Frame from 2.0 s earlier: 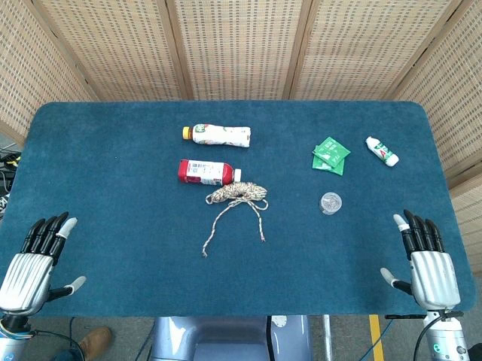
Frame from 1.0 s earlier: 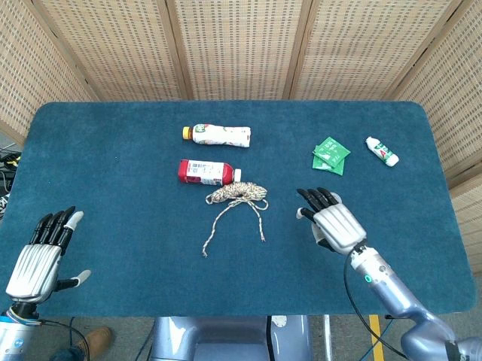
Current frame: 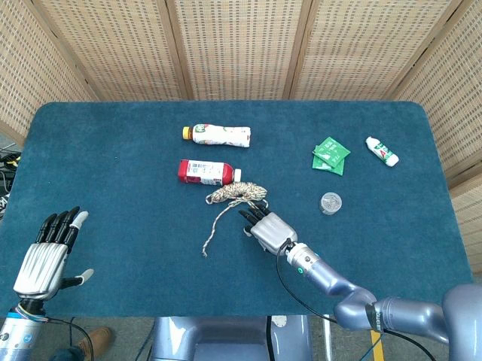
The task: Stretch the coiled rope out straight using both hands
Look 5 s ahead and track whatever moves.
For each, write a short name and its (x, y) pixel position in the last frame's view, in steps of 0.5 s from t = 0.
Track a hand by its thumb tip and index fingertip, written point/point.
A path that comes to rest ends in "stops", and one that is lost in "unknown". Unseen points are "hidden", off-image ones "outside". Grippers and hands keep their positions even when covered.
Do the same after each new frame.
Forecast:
left robot hand: (92, 271)/(87, 213) (92, 271)/(87, 212) (92, 271)/(87, 213) (93, 271)/(89, 213) (93, 272)/(88, 214) (93, 272)/(89, 214) (93, 272)/(89, 214) (93, 272)/(90, 214) (94, 272)/(91, 215) (98, 271)/(97, 214) (121, 260)/(129, 211)
right robot hand: (257, 241)/(246, 231) (256, 240)/(247, 233) (261, 237)/(254, 231) (280, 224)/(274, 216) (286, 222)/(281, 209) (281, 223)/(279, 211) (276, 223)/(275, 213) (278, 223)/(276, 214) (280, 221)/(279, 216) stops

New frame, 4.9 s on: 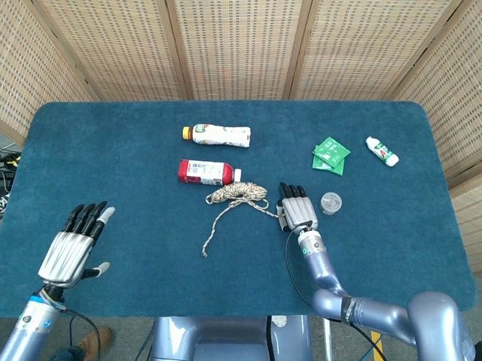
left robot hand: (108, 264)/(114, 208) (169, 242)/(189, 221) (205, 242)/(212, 235) (208, 248)/(216, 241) (210, 249)/(219, 244) (211, 250)/(220, 247) (212, 250)/(221, 247) (212, 250)/(221, 248) (214, 251)/(221, 250) (214, 251)/(220, 249) (212, 248)/(217, 247)

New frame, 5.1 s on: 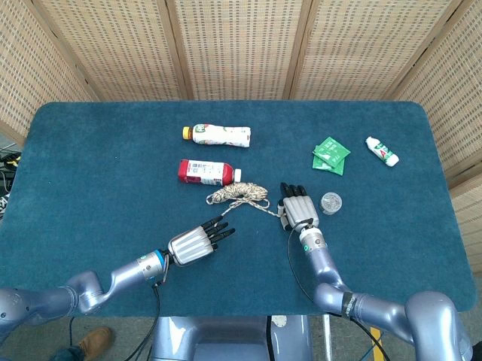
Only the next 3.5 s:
coiled beige rope: (238, 197) (242, 206) (247, 203) (243, 202) (242, 203) (238, 198) (234, 192) (234, 192)
left robot hand: (211, 247)/(216, 246) (183, 225)/(186, 221) (140, 204)/(143, 198) (117, 197)/(120, 190) (113, 197)/(116, 190) (106, 201)/(113, 179) (99, 218)/(105, 169) (91, 230)/(86, 176)
right robot hand: (282, 219)/(280, 214) (293, 213)/(291, 208) (316, 204)/(315, 197) (333, 199)/(332, 193) (343, 199)/(342, 193) (347, 202)/(346, 180) (353, 219)/(355, 170) (369, 234)/(377, 184)

